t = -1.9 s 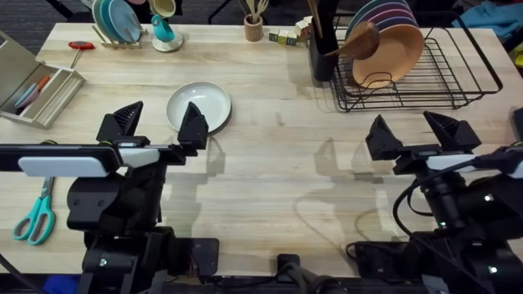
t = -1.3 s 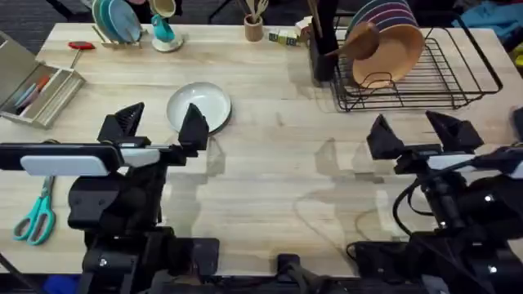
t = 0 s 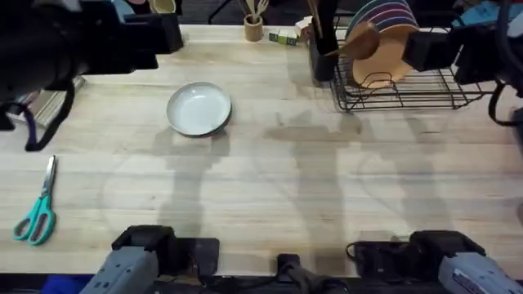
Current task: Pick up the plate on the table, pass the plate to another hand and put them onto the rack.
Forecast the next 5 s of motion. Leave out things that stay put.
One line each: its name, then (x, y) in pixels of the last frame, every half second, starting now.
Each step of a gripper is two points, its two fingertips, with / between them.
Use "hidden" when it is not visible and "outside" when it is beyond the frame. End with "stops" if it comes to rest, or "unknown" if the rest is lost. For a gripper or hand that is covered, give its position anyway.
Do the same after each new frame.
robot's left gripper: (99, 31)/(161, 28) (98, 32)/(160, 29) (88, 47)/(145, 39) (105, 76)/(150, 65) (132, 100)/(169, 91) (147, 114)/(181, 105) (152, 113)/(183, 104) (156, 113)/(182, 105) (166, 110)/(173, 108) (169, 107)/(169, 107) (163, 87)/(163, 87)
robot's right gripper: (417, 32)/(478, 23) (416, 33)/(476, 24) (413, 40)/(472, 31) stops

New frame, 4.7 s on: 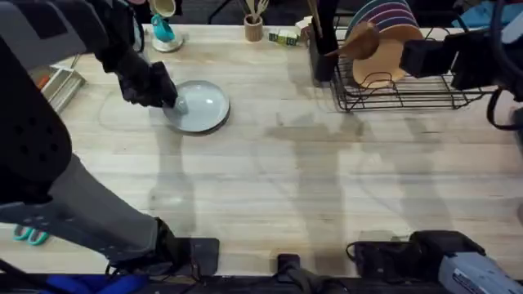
white plate: (196, 106) (200, 96) (204, 85) (218, 78) (235, 71) (251, 64) (254, 64) stops
wooden ladle: (355, 43) (355, 43) (355, 43) (355, 43) (355, 43) (355, 43) (347, 36) (335, 38) (328, 41) stops
robot's left gripper: (167, 103)/(167, 103) (162, 78)/(163, 78) (170, 72)/(170, 72) (192, 69)/(192, 69) (202, 52)/(202, 52) (217, 51)/(217, 51) (220, 51)/(220, 51) stops
robot's right gripper: (413, 41)/(472, 32) (413, 41)/(472, 32) (410, 41)/(468, 32) (392, 41)/(441, 30) (361, 42)/(394, 43) (339, 47)/(364, 52) (324, 38)/(349, 44) (286, 55)/(311, 58) (279, 56)/(307, 64) (273, 57)/(304, 69) (281, 63)/(297, 69)

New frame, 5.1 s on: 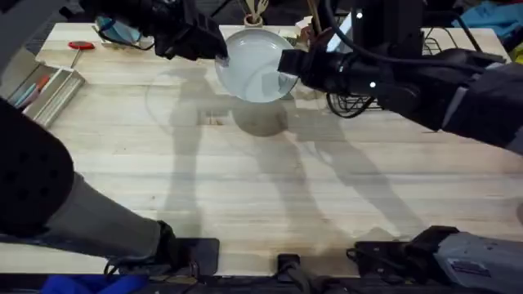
white plate: (257, 65) (259, 76) (261, 87) (266, 95) (280, 100) (328, 72) (409, 45) (448, 31) (436, 35) (415, 54) (404, 68)
robot's left gripper: (223, 52)/(223, 52) (222, 52)/(222, 52) (210, 62)/(237, 41) (203, 71)/(233, 52) (165, 50)/(206, 37) (159, 48)/(202, 36) stops
robot's right gripper: (283, 64)/(294, 68) (291, 67)/(291, 67) (294, 73)/(294, 73) (297, 78)/(297, 78) (310, 76)/(310, 76) (371, 41)/(371, 41) (458, 15)/(458, 15) outside (452, 1)/(452, 0) (420, 29)/(420, 28) (408, 36)/(408, 36)

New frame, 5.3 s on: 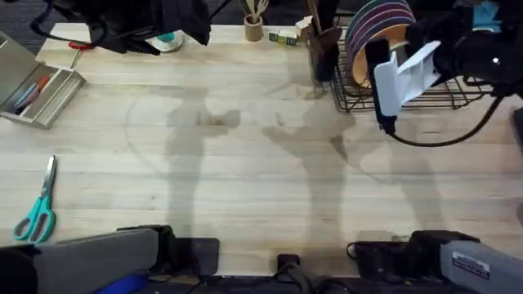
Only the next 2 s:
robot's right gripper: (403, 43)/(403, 42) (390, 55)/(390, 55) (385, 61)/(384, 55) (389, 82)/(380, 43) (400, 70)/(396, 26)

